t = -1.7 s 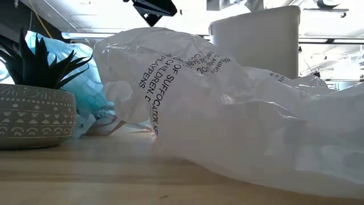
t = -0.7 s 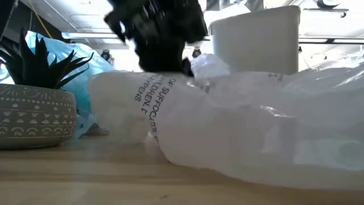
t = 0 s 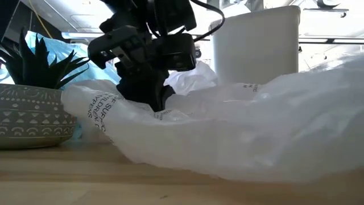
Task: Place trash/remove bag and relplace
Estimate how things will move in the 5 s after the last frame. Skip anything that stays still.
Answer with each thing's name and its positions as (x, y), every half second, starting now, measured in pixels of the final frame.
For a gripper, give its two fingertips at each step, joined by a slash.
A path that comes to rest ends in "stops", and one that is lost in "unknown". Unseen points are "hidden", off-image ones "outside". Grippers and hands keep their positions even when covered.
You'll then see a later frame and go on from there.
white plastic trash bag: (233, 122) (228, 113) (208, 87) (184, 57) (194, 39) (212, 25) (230, 10) (251, 5) (256, 5) (261, 8) (262, 9)
white trash bin: (255, 73) (255, 73) (255, 73) (255, 73) (255, 73) (255, 73) (255, 73) (255, 73) (255, 73) (249, 73) (248, 72)
robot's left gripper: (162, 134)/(162, 134) (156, 136)/(156, 136) (174, 100)/(173, 100) outside outside outside outside outside (237, 23)/(237, 22) (220, 27)/(220, 27) (201, 12)/(201, 12)
robot's right gripper: outside (338, 99)/(344, 104) outside outside outside outside outside outside outside outside outside

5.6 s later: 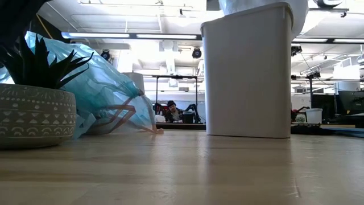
white plastic trash bag: (262, 9) (261, 9) (259, 9) (257, 9) (255, 9) (252, 10) (249, 11) (246, 11) (244, 11) (235, 11) (227, 11)
white trash bin: (248, 72) (248, 72) (248, 72) (247, 72) (243, 71) (234, 70) (224, 69) (219, 69) (216, 69) (208, 69) (202, 70)
robot's left gripper: outside (218, 33)/(218, 32) outside outside (214, 33)/(214, 33) (201, 40)/(201, 40) (195, 40)/(195, 40) (188, 40)/(188, 40) (186, 42)/(186, 42) (180, 45)/(180, 44) (178, 38)/(178, 38)
robot's right gripper: outside outside outside outside outside outside outside outside outside outside/(300, 2) (284, 18)/(290, 21)

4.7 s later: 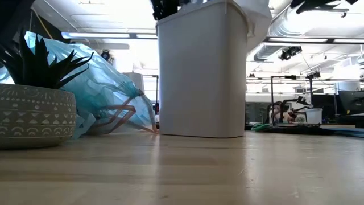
white plastic trash bag: (227, 11) (227, 11) (215, 9) (202, 7) (193, 4) (189, 3) stops
white trash bin: (202, 70) (202, 70) (202, 70) (202, 70) (199, 69) (195, 67) stops
robot's left gripper: (177, 42)/(177, 42) (179, 37)/(179, 36) (176, 15)/(175, 14) outside outside outside (165, 0)/outside (163, 20)/(163, 19) (167, 17)/(166, 17) (169, 15)/(169, 14) (168, 10)/(168, 10)
robot's right gripper: (292, 6)/(297, 11) (272, 18)/(278, 20) (237, 8)/(242, 12) (212, 24)/(217, 29) (204, 32)/(209, 37) (199, 18)/(202, 25) outside/(215, 8) outside outside outside outside

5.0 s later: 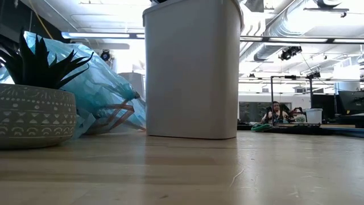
white plastic trash bag: (188, 2) (188, 2) (188, 2) (189, 3) (195, 4) (204, 6) (213, 8) (216, 8) (215, 7) stops
robot's left gripper: (167, 9)/(167, 9) outside outside outside/(182, 0) (180, 10)/(180, 10) outside (170, 15)/(170, 15) (168, 18)/(168, 18) stops
robot's right gripper: outside (227, 0)/(227, 0) (223, 6)/(223, 6) (219, 5)/(219, 5) (235, 18)/(235, 18) (249, 8)/(249, 8) (254, 28)/(254, 28) (257, 16)/(259, 17) outside outside outside/(225, 0)

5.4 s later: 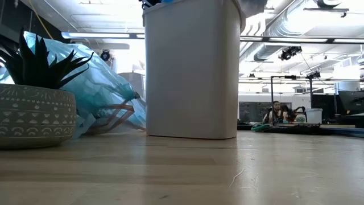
white plastic trash bag: (210, 6) (200, 4) (204, 6) stops
robot's left gripper: (167, 17)/(167, 17) (166, 19)/(166, 19) (162, 19)/(162, 19) outside outside (148, 12)/(149, 8) (158, 10)/(161, 0) (165, 4)/outside (171, 15)/(178, 11) (176, 24)/(178, 24) (156, 8)/(156, 8)
robot's right gripper: (222, 1)/(222, 1) outside (226, 21)/(226, 21) (228, 17)/(228, 17) (228, 17)/(228, 17) (227, 16)/(227, 16) (226, 16)/(226, 16) stops

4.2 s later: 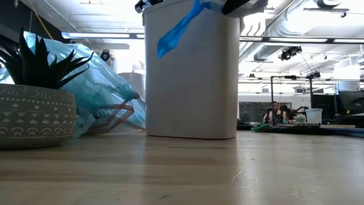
white plastic trash bag: (205, 7) (205, 7) (202, 7) (201, 6) (201, 5) (201, 5) (201, 4) (197, 2) stops
robot's left gripper: (174, 24)/(181, 22) (171, 26)/(171, 26) outside (135, 6)/(135, 6) outside outside outside (142, 6)/(143, 6) (129, 14)/(129, 14) (129, 11)/(129, 11) outside
robot's right gripper: (224, 14)/(224, 14) (223, 14)/(223, 14) (224, 14)/(224, 14) (225, 16)/(225, 16) (225, 8)/(225, 8) (226, 8)/(226, 8) (221, 5)/(221, 5) outside outside outside outside

